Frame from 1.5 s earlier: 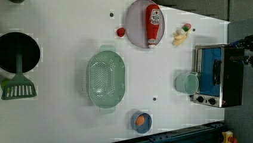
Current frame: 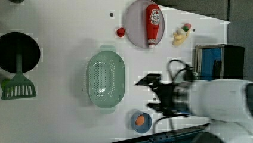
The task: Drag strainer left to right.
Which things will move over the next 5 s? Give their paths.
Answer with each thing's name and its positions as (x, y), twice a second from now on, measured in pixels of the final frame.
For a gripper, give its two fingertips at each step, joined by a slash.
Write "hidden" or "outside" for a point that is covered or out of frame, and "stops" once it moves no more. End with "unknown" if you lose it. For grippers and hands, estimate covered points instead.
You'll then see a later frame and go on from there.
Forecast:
green oval strainer: (106, 79) (106, 79) (106, 79) (106, 79) (107, 79) (109, 79) (122, 80) (132, 77) (143, 75) (153, 76) (158, 76)
black robot gripper: (135, 85)/(147, 105) (110, 79)/(117, 101) (101, 71)/(106, 92) (107, 69)/(110, 88) (108, 68)/(111, 86) (112, 68)/(114, 86) (123, 69)/(125, 88) (136, 64)/(137, 82) (146, 62)/(148, 79) (155, 64)/(157, 80) (161, 64)/(163, 80)

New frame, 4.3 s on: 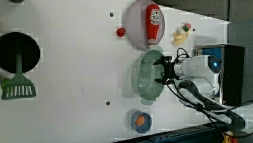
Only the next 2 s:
green oval strainer: (151, 75) (156, 76) (161, 77) (166, 77) (169, 77)
black robot gripper: (153, 64)/(155, 80) (159, 63)/(161, 79) (164, 64)/(166, 80) (168, 66)/(172, 81) (171, 66)/(174, 82)

